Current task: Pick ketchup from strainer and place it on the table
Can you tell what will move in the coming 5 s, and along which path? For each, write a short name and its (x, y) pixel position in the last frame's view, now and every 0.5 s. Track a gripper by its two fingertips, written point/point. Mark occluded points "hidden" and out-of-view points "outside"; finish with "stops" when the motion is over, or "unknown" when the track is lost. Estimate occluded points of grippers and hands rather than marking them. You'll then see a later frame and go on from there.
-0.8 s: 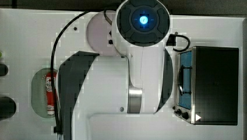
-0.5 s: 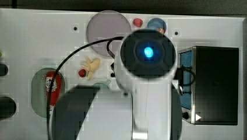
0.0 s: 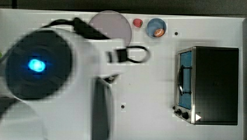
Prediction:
red ketchup bottle: hidden hidden hidden (53, 92) (53, 92) (53, 92) (47, 88) (39, 82) (34, 79) hidden (137, 74)
gripper: (109, 72)/(85, 55) (54, 84)/(31, 80) (35, 97)/(14, 98) (48, 91)/(30, 92) (60, 91)/(44, 90) (56, 90)/(44, 91) (55, 91)/(43, 91) (36, 85)/(21, 82) (57, 73)/(42, 70) (116, 55)/(104, 49) (149, 62)/(138, 56)

